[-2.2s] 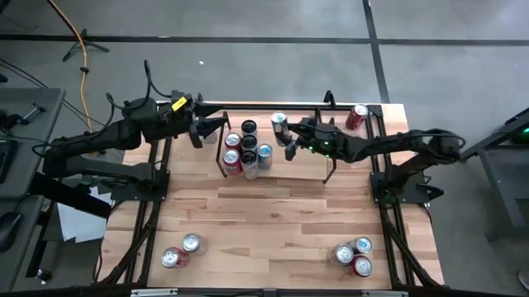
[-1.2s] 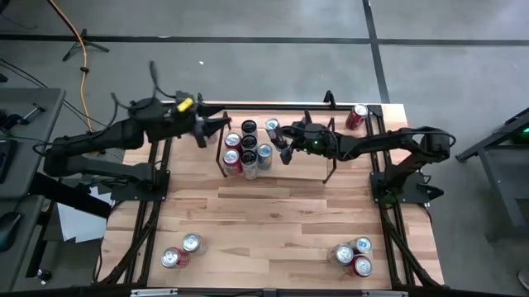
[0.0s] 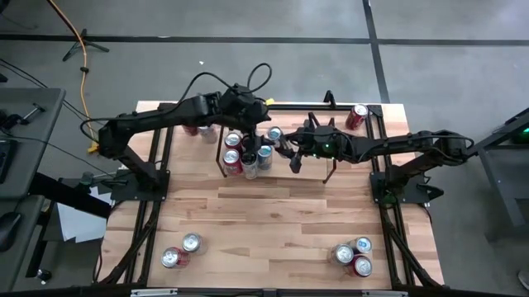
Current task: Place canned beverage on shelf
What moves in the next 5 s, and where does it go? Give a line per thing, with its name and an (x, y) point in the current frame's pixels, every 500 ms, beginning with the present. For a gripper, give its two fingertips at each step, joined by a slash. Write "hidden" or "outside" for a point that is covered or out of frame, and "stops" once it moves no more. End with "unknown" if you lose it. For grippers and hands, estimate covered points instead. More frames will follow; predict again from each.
slim silver and blue can: (279, 139) (279, 139) (279, 139) (275, 134) (271, 129) (264, 128) (264, 129) (265, 131) (266, 134) stops
robot's left gripper: (271, 120)/(274, 141) (278, 126)/(279, 146) (278, 132)/(278, 141) (277, 128)/(278, 137) (271, 119)/(273, 127) (262, 119)/(265, 127) (262, 120)/(265, 128) (260, 123)/(263, 131) (262, 127)/(265, 135) (264, 129)/(268, 138) (264, 129)/(268, 139)
robot's right gripper: (275, 148)/(279, 137) (275, 148)/(279, 138) (275, 148)/(279, 137) (274, 147)/(280, 134) (280, 147)/(287, 132) (297, 144)/(306, 130) (302, 147)/(312, 134) stops

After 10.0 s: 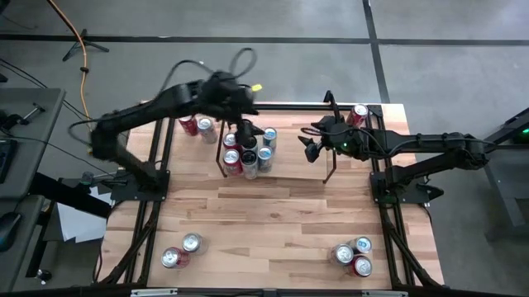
robot's left gripper: (258, 114)/(262, 130) (217, 127)/(221, 142) (197, 133)/(204, 146) (214, 173)/(215, 173) (228, 183)/(228, 183) (232, 181)/(232, 181) (233, 173)/(233, 173) (233, 169)/(233, 169) (231, 169)/(231, 169) (208, 133)/(208, 133) (211, 145)/(211, 145)
robot's right gripper: (299, 136)/(310, 124) (298, 127)/(304, 122) (292, 135)/(292, 135) (302, 130)/(302, 130) (304, 126)/(304, 126) (307, 128)/(307, 128) (306, 128)/(306, 128) (306, 128)/(306, 128) (305, 129)/(305, 129) (292, 143)/(292, 143) (282, 137)/(282, 137)

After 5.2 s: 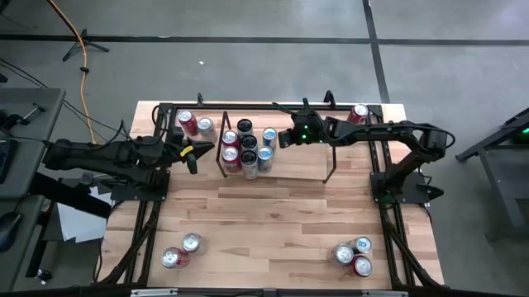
robot's left gripper: (213, 144)/(213, 144) (211, 139)/(211, 139) (209, 135)/(209, 135) (209, 135)/(209, 135) (203, 129)/(203, 129) (203, 121)/(203, 121) (218, 116)/(218, 116) (205, 114)/(205, 114) stops
robot's right gripper: (279, 136)/(279, 136) (277, 132)/(277, 132) (273, 136)/(273, 136) (271, 140)/(271, 140) (281, 129)/(281, 129) (294, 117)/(294, 117) (291, 119)/(291, 119) (291, 119)/(291, 119) (289, 130)/(292, 124) (292, 143)/(297, 133) (339, 206)/(356, 198)

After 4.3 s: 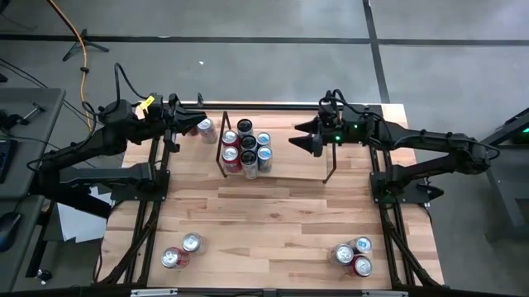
slim silver and blue can: (358, 246) (358, 246) (358, 246) hidden hidden hidden hidden hidden (312, 197) (297, 164) (300, 158)
robot's right gripper: (289, 139)/(294, 128) (321, 180)/(331, 169) (351, 235)/(374, 234) (354, 248)/(377, 243) (356, 251)/(378, 242) (354, 251)/(375, 243) (356, 249)/(373, 243) (363, 244)/(375, 237) (330, 206)/(340, 198) (299, 162)/(305, 153) (310, 161)/(315, 151)

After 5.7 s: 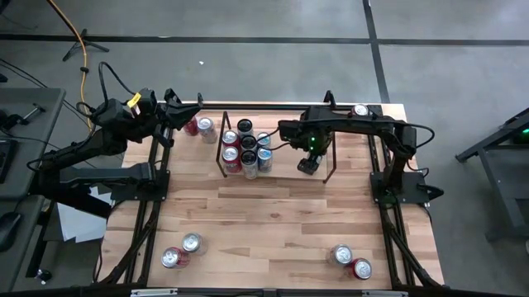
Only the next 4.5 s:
slim silver and blue can: (312, 163) (312, 163) (312, 163) (312, 163) (312, 163) (312, 162) (312, 162) (305, 152) (291, 149) (292, 152)
robot's right gripper: (314, 169)/(321, 154) (313, 164)/(324, 148) (313, 148)/(334, 142) (306, 155)/(328, 152) (302, 159)/(324, 156) (304, 159)/(324, 156) (308, 158)/(321, 156) (302, 150)/(309, 140) (290, 149)/(292, 137) (291, 152)/(290, 139)

